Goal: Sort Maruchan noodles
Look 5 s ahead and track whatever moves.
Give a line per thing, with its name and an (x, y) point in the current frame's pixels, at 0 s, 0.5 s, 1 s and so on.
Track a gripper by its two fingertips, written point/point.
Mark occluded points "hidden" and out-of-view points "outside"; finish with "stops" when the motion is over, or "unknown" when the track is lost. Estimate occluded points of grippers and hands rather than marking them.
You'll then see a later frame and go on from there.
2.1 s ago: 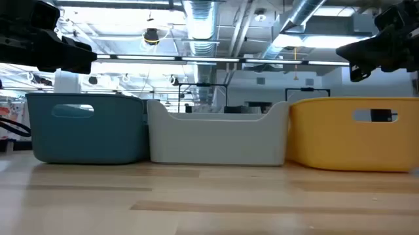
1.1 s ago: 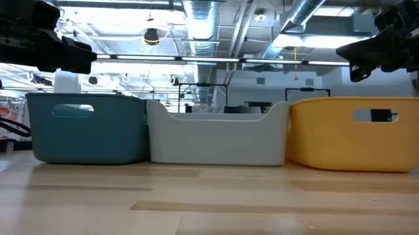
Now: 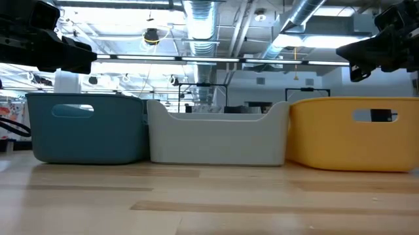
yellow and red noodle packet: hidden hidden hidden hidden hidden hidden hidden hidden (292, 108) (305, 83) (327, 91)
robot's right gripper: (340, 52)/(338, 54) (340, 52)/(338, 53) (343, 4)/(341, 7) (313, 70)/(317, 72) (319, 127)/(333, 125) (317, 144)/(332, 142) (324, 150)/(330, 148) (315, 133)/(315, 133) (294, 83)/(294, 83) (322, 45)/(322, 45) (326, 74)/(326, 79)

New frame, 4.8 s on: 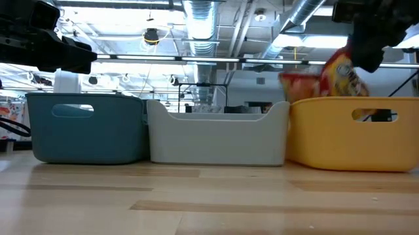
robot's left gripper: (92, 56)/(92, 56) (92, 56)/(92, 56) (92, 56)/(92, 56) (105, 31)/(105, 31) (123, 79)/(128, 80) (98, 125)/(105, 129) (104, 140)/(111, 144) (104, 143)/(104, 144) (105, 101)/(105, 101) (105, 95)/(106, 95) (98, 124)/(104, 127)
robot's right gripper: (334, 67)/(333, 69) (308, 58)/(309, 68) (287, 69)/(294, 73) (274, 71)/(280, 78) (272, 64)/(277, 72) stops

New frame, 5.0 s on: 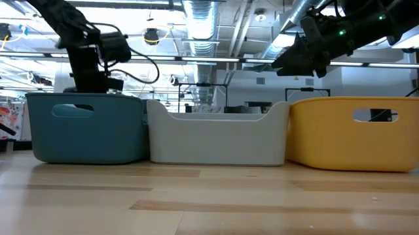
red noodle packet: hidden hidden hidden (107, 114) (162, 73) (227, 43) (303, 50) (323, 86) (338, 114) (342, 119) (342, 119)
robot's left gripper: (98, 124)/(104, 127) (95, 143)/(103, 149) (97, 144)/(97, 144) (104, 103)/(104, 103) (164, 59)/(164, 59) (224, 27)/(224, 27) (306, 28)/(306, 28) (310, 47)/(311, 47) (290, 44)/(292, 44) (195, 25)/(193, 19) (143, 4)/outside
robot's right gripper: (272, 66)/(278, 74) (273, 68)/(279, 76) (273, 69)/(279, 77) (273, 69)/(279, 76) (268, 51)/(274, 61) (269, 40)/(274, 50) (277, 37)/(281, 47) (277, 38)/(281, 47) (277, 42)/(282, 51) (279, 50)/(284, 60) (279, 48)/(283, 59)

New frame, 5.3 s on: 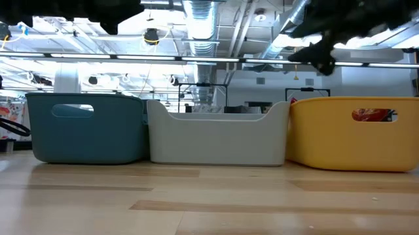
red noodle packet: (342, 119) (342, 119) (342, 119) (342, 119) (335, 120) (314, 121) stops
red and orange noodle packet: hidden hidden hidden hidden hidden hidden (371, 50) (306, 57) (302, 73) (300, 85) (307, 87)
teal plastic bin: (88, 128) (88, 128) (88, 128) (88, 128) (81, 128) (59, 129) stops
light gray plastic bin: (217, 136) (217, 136) (217, 136) (217, 136) (210, 136) (187, 136) stops
yellow plastic bin: (356, 134) (356, 134) (356, 134) (356, 134) (348, 134) (324, 133) stops
robot's right gripper: (291, 34)/(289, 57) outside outside outside outside outside (395, 20)/(394, 20) (296, 48)/(296, 48) (301, 69)/(301, 69) (298, 69)/(298, 69) (301, 66)/(301, 66)

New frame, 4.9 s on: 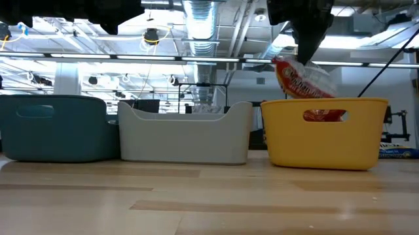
red and orange noodle packet: (307, 86) (306, 91) (305, 97) (304, 100) stops
robot's left gripper: (143, 7)/(140, 1) (143, 7)/(140, 1) (143, 11)/(140, 5) (139, 2)/outside (17, 19)/outside outside outside outside outside outside outside
robot's right gripper: (302, 66)/(302, 66) (303, 62)/(303, 67) (334, 67)/(328, 74) (362, 74)/(357, 82) (296, 63)/(293, 68) (290, 91)/(288, 92) (274, 57)/(273, 60) (272, 43)/(270, 47) stops

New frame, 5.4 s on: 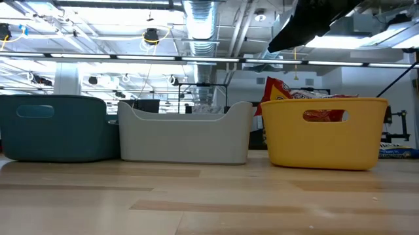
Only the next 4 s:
red and orange noodle packet: hidden hidden hidden hidden (7, 23) (96, 20) (197, 27) (265, 44) (319, 57)
robot's left gripper: outside outside outside outside outside outside (235, 26)/(235, 26) (318, 17)/(318, 17) (315, 67)/(315, 68)
robot's right gripper: (271, 45)/(270, 49) (273, 47)/(271, 51) (272, 47)/(271, 51) (272, 47)/(271, 51) (272, 47)/(271, 51) (264, 33)/(264, 38) outside/(281, 5) (285, 3)/(286, 8) (286, 5)/(287, 10)

